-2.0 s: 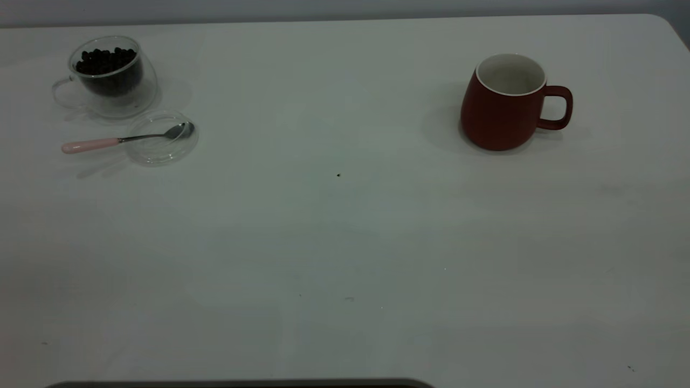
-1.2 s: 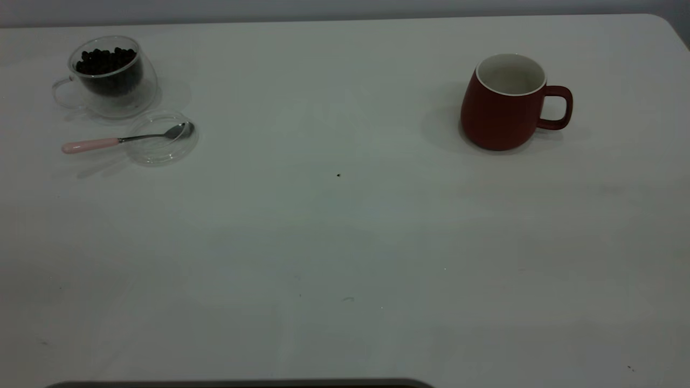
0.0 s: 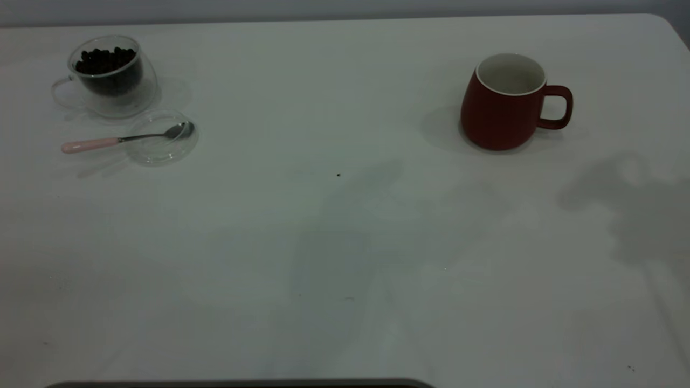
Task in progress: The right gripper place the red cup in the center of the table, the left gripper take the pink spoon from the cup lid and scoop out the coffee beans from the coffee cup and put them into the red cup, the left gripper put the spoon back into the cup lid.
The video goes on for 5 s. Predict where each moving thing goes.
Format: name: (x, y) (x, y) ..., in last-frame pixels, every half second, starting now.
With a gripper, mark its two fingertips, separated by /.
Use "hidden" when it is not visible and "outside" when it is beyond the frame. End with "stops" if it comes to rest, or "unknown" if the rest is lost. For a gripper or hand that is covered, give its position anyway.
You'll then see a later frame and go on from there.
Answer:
red cup: (511, 102) (511, 102) (511, 102) (495, 101) (406, 108) (334, 119) (329, 120) stops
robot's right gripper: outside (606, 109)/(620, 81) (579, 89)/(592, 59) (533, 112)/(542, 80) (430, 116)/(441, 82) (349, 125)/(366, 89) outside outside outside outside outside

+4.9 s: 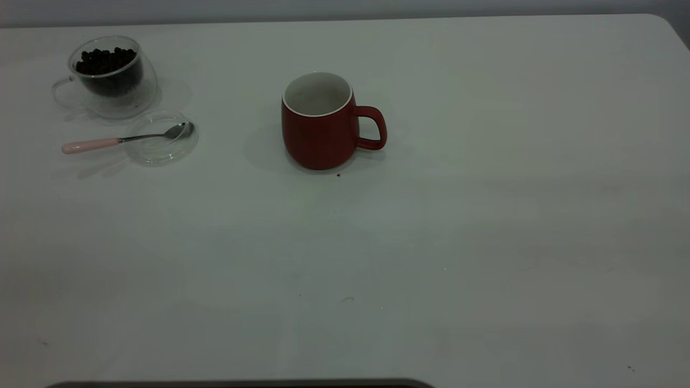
robot's left gripper: outside outside outside outside outside outside outside outside outside (50, 179)/(57, 138) (97, 178)/(103, 139)

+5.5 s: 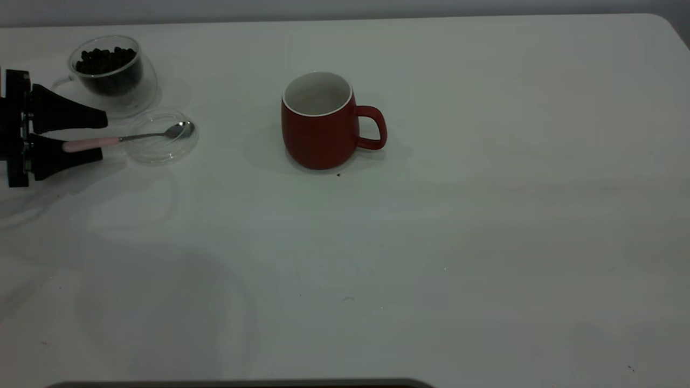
pink-handled spoon: (128, 139) (134, 130) (120, 125) (64, 52) (43, 36) (42, 37) (64, 56) (61, 67) (53, 70) (53, 65) (54, 56)
clear glass lid: (161, 138) (165, 137) (175, 135) stops
robot's left gripper: (111, 166)/(116, 135) (113, 153)/(114, 146) (94, 148)/(96, 142) (18, 55)/(20, 49) outside (7, 46)/(11, 42) (45, 72)/(48, 68) (30, 86)/(32, 80) (39, 97)/(39, 90) (31, 94)/(31, 87) (32, 94)/(32, 87)

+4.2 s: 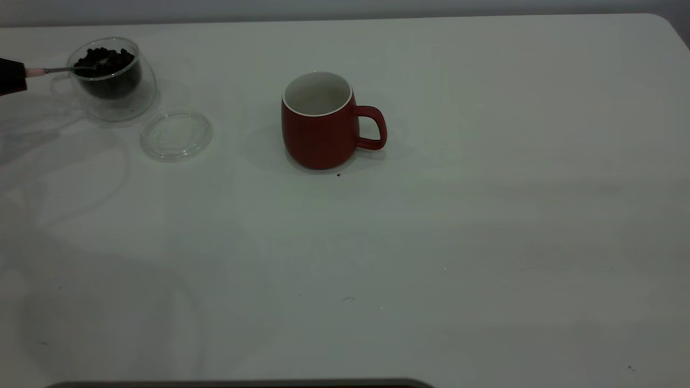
pink-handled spoon: (53, 70) (54, 62) (55, 53) (67, 49) (68, 36) (124, 23) (206, 27) (251, 40) (262, 57) (268, 67) (256, 49)
spoonful of coffee beans: (108, 64) (109, 56) (110, 48) (123, 45) (126, 33) (181, 23) (263, 31) (307, 47) (316, 67) hidden hidden
robot's left gripper: (33, 95)/(32, 88) (31, 94)/(31, 87) (31, 83)/(31, 76) (46, 75)/(46, 67) (37, 59)/(36, 51) (95, 42)/(95, 34) (182, 45)/(184, 37) (222, 51)/(223, 43) (234, 76)/(236, 69) (240, 78)/(243, 76) (238, 70)/(241, 68)

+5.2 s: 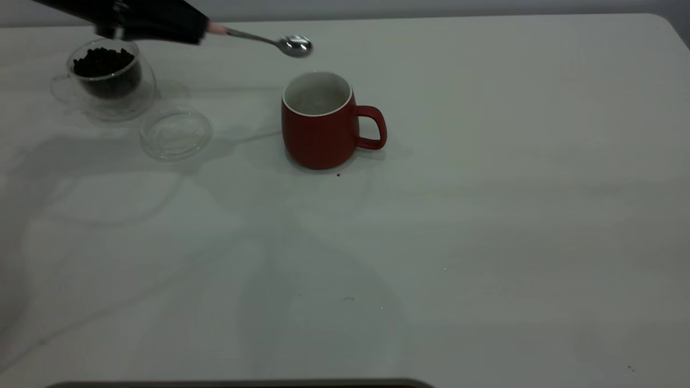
pink-handled spoon: (244, 36) (139, 63) (83, 100) (102, 136) (121, 140) (131, 137) (141, 134) (146, 133) stops
robot's left gripper: (208, 47)/(211, 42) (82, 76)/(83, 68) (43, 123)/(45, 116) (78, 168)/(80, 161) (109, 165)/(110, 159) (121, 159)/(123, 153) (121, 157)/(123, 152) (128, 161)/(130, 154) (123, 168)/(132, 147) (122, 172)/(132, 148) (62, 149)/(78, 125)

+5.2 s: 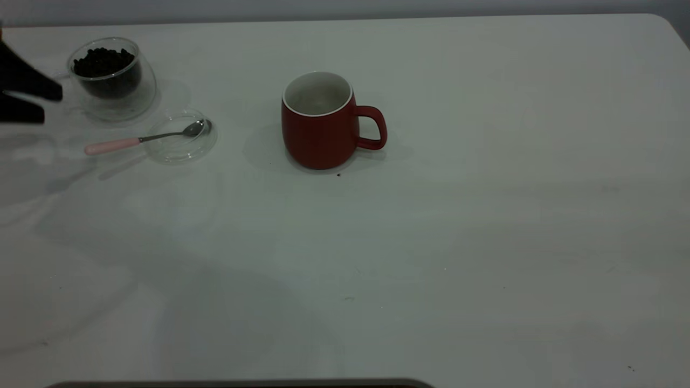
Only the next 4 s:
robot's left gripper: (55, 128)/(73, 105) (56, 55)/(93, 48) outside outside outside outside outside outside outside

